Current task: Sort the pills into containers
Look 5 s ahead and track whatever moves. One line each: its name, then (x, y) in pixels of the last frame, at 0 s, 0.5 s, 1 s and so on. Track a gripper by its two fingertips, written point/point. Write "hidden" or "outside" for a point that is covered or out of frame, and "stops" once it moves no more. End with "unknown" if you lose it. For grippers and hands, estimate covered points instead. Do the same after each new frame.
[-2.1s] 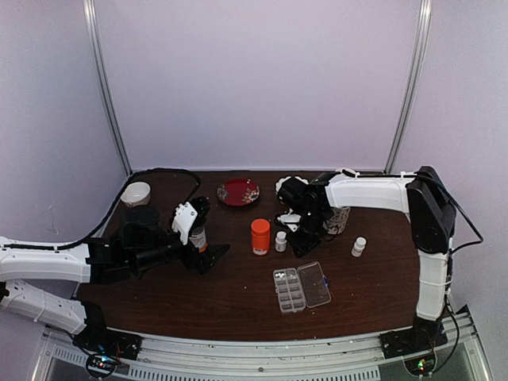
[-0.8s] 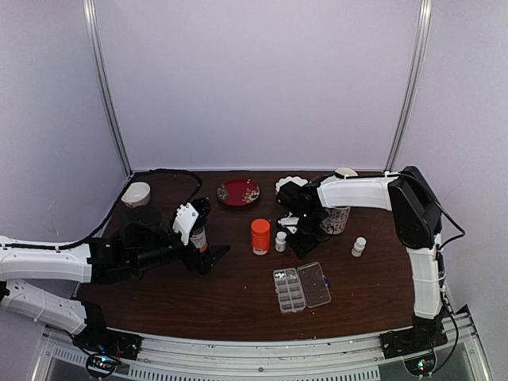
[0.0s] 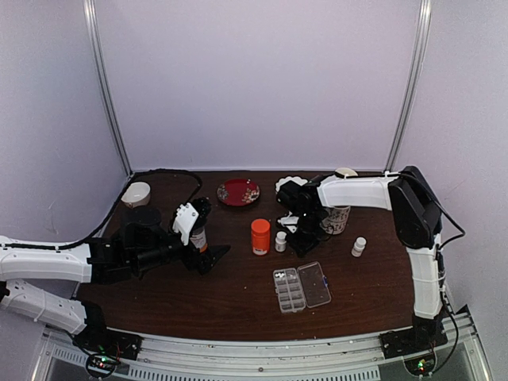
robot's right gripper: (300, 255)/(302, 254) (303, 251)/(305, 250) (295, 267)/(297, 265) (288, 269)/(291, 266) (287, 267)/(291, 263) (284, 241)/(291, 236) (285, 219)/(314, 205) (278, 229)/(297, 221) (277, 233)/(290, 227) (278, 235)/(289, 230) (278, 238)/(288, 233)

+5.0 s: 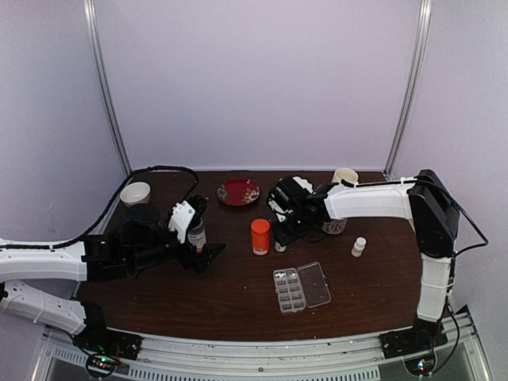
small white pill bottle: (281, 242) (282, 239) (276, 234) (257, 226) (234, 224) (230, 225) (228, 227) (228, 228) (231, 241) (232, 246) (232, 246)
white bottle cap: hidden hidden hidden (261, 217) (245, 217) (241, 218) (238, 221) (238, 221) (241, 237) (243, 242) (244, 243)
robot's left gripper: (199, 221)/(224, 245) (199, 222)/(224, 245) (204, 223)/(228, 247) (217, 216)/(235, 251) (224, 215)/(238, 249) (225, 221)/(234, 243) (224, 222)/(231, 239) (224, 224)/(230, 238) (225, 239)/(229, 254) stops
robot's right gripper: (278, 238)/(288, 233) (279, 236)/(287, 233) (287, 221)/(295, 217) (265, 217)/(271, 213) (240, 217)/(245, 214) (236, 219)/(242, 215) (235, 222)/(240, 219) (234, 224)/(240, 220) (248, 229)/(259, 221) (245, 243)/(254, 236) (243, 244)/(251, 238)

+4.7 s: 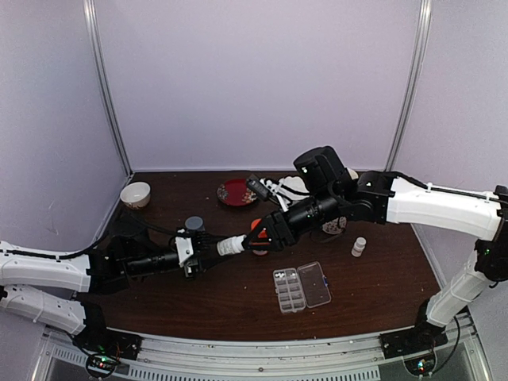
small white pill bottle: (232, 245) (233, 247) (234, 250) (236, 252) (239, 254) (240, 254) (235, 250) (234, 249) (233, 249) (235, 248) (238, 249)
white bottle cap: (244, 242) (245, 244) (246, 246) (248, 249) (251, 251) (252, 251) (248, 248) (245, 247) (245, 247) (247, 245) (250, 246)
robot's left gripper: (228, 240)/(231, 255) (228, 241)/(231, 256) (228, 241)/(232, 256) (236, 251)/(237, 265) (238, 253)/(239, 267) (236, 250)/(237, 264) (231, 243)/(233, 258) (231, 244)/(232, 259) (230, 243)/(232, 258) (231, 243)/(232, 258) (234, 247)/(236, 261)
robot's right gripper: (244, 244)/(252, 238) (241, 246)/(248, 241) (241, 247)/(244, 242) (251, 259)/(249, 247) (261, 266)/(253, 248) (261, 245)/(260, 207) (248, 250)/(258, 240) (242, 249)/(253, 242) (243, 249)/(248, 245) (247, 254)/(247, 244) (260, 252)/(255, 242)

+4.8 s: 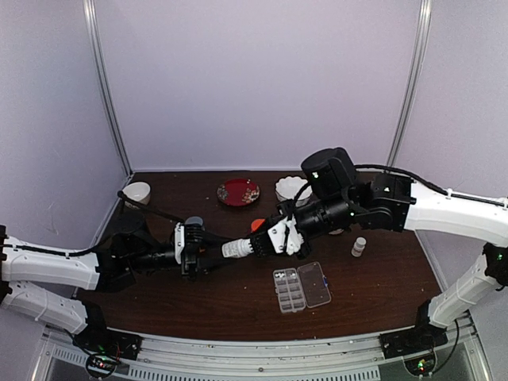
small white pill bottle: (237, 248) (239, 251) (241, 254) (247, 262) (254, 272) (257, 269) (259, 262) (260, 260) (262, 261) stops
white bottle cap: (250, 246) hidden hidden hidden (336, 270) stops
robot's left gripper: (234, 242)/(235, 257) (232, 245)/(234, 260) (234, 246)/(236, 260) (242, 259)/(244, 272) (251, 269)/(252, 281) (253, 267)/(254, 279) (254, 259)/(256, 272) (256, 257)/(258, 269) (259, 258)/(261, 271) stops
robot's right gripper: (253, 251)/(248, 240) (277, 249)/(274, 237) (299, 239)/(304, 231) (331, 263)/(337, 260) (331, 269)/(346, 261) (303, 254)/(316, 247) (278, 253)/(288, 249) (270, 260)/(277, 257) (273, 262)/(279, 259) stops

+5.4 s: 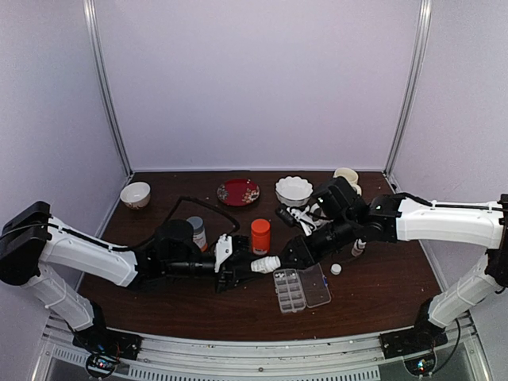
small white pill bottle: (266, 265) (267, 266) (267, 267) (269, 271) (271, 275) stops
robot's left gripper: (261, 261)/(263, 274) (262, 262)/(264, 274) (262, 264)/(265, 275) (266, 272)/(269, 282) (266, 274)/(269, 284) stops
robot's right gripper: (275, 265)/(282, 261) (277, 266)/(285, 261) (296, 255)/(305, 251) (299, 260)/(308, 257) stops

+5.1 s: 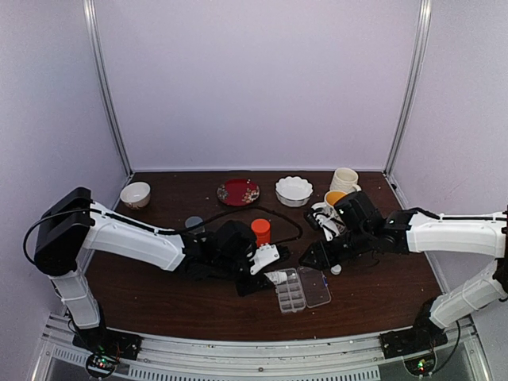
small white pill bottle: (275, 277) (275, 279) (274, 280) (272, 281) (268, 279) (264, 269) (260, 260) (252, 248) (246, 242) stops
robot's left gripper: (268, 276)/(272, 286) (268, 277)/(271, 287) (269, 276)/(272, 286) (265, 281)/(269, 291) (265, 280)/(268, 290) (264, 274)/(267, 285) (258, 265)/(261, 277) (244, 238)/(248, 253) stops
robot's right gripper: (300, 262)/(308, 259) (301, 263)/(308, 260) (301, 263)/(308, 260) (301, 263)/(308, 260) (301, 263)/(308, 260) (310, 260)/(318, 257) (333, 260)/(345, 255) (334, 269)/(346, 263) (332, 271)/(342, 266) stops

